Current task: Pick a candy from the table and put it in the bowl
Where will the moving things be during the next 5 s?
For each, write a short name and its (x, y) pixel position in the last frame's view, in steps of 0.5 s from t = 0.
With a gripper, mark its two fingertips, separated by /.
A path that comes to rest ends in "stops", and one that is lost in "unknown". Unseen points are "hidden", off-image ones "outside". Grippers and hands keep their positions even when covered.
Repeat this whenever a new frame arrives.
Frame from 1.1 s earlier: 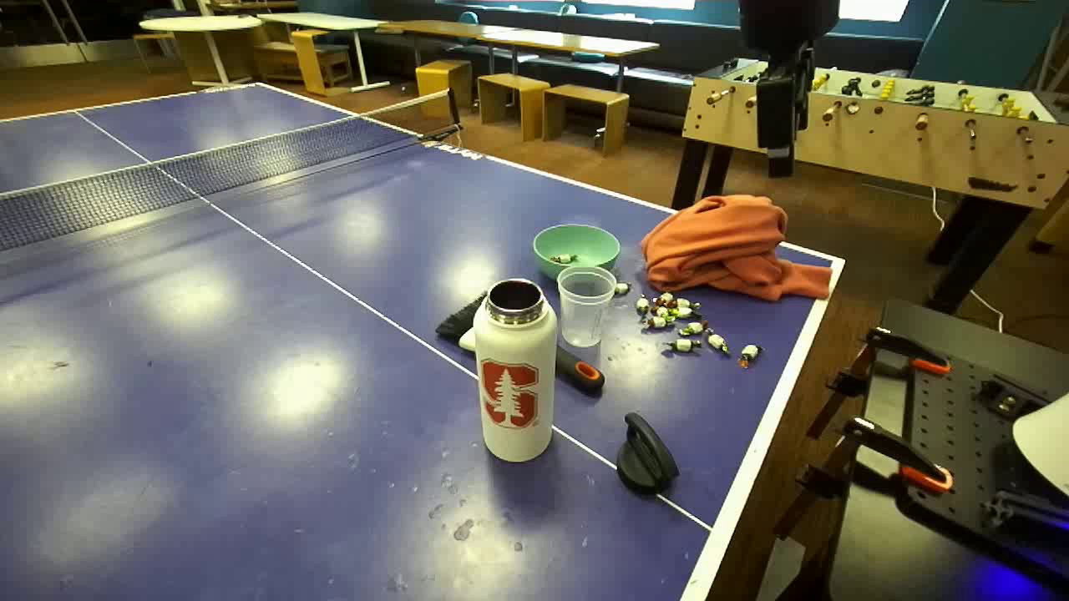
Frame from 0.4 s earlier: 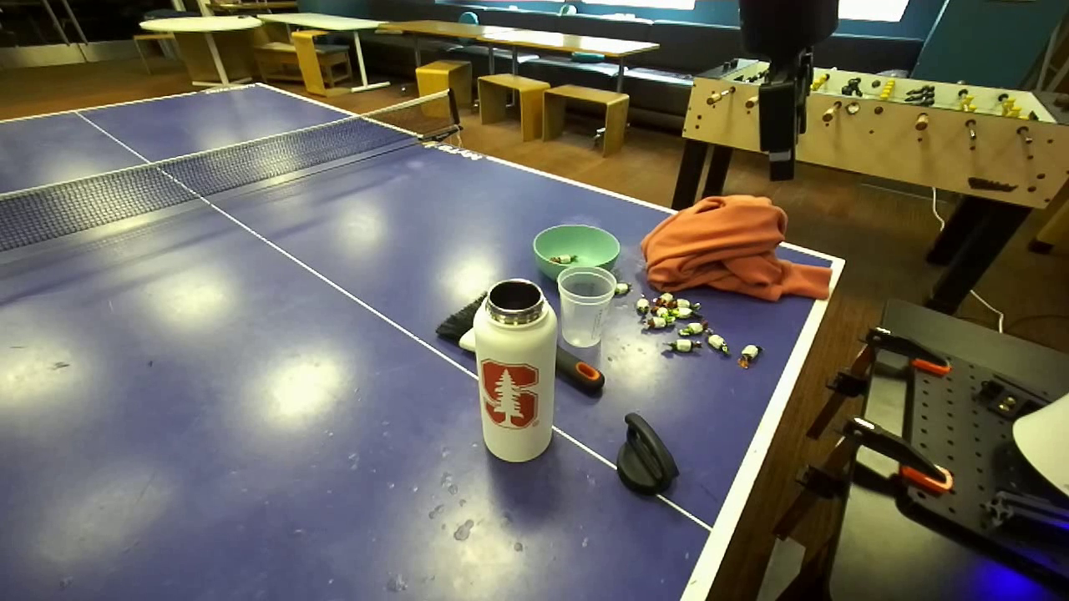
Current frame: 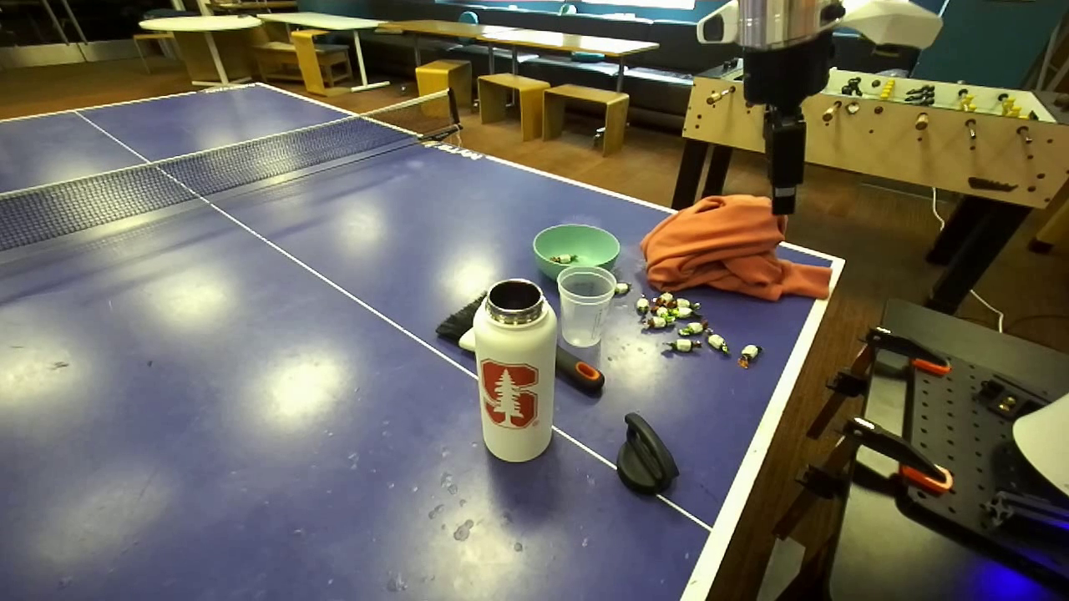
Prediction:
gripper: (774, 177)/(780, 211) (771, 233)/(785, 262) (754, 235)/(767, 264) (719, 263)/(737, 293) (704, 296)/(717, 328) (703, 320)/(711, 355) (700, 319)/(709, 355) (689, 322)/(697, 355) (678, 328)/(685, 359) (673, 338)/(676, 355) (672, 342)/(672, 344)

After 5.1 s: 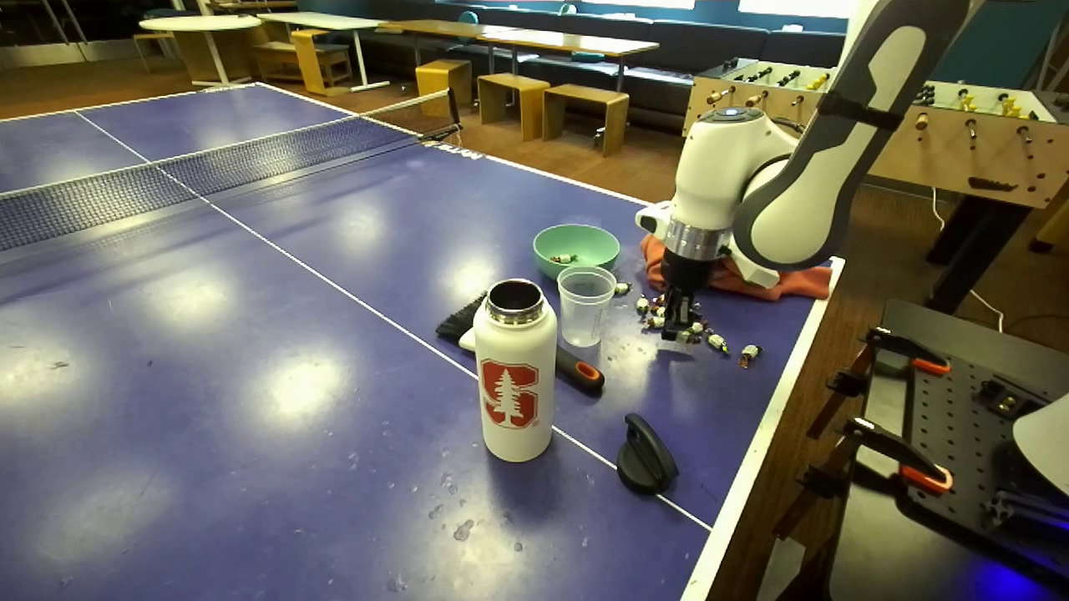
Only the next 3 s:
small wrapped candy: (681, 336) (648, 258) (640, 219) (630, 209) (601, 202) (583, 208) (578, 244)
gripper: (668, 336)/(668, 337) (634, 253)/(634, 254) (627, 215)/(627, 216) (625, 212)/(625, 213) (588, 194)/(588, 195) (572, 203)/(571, 204) (571, 198)/(567, 207)

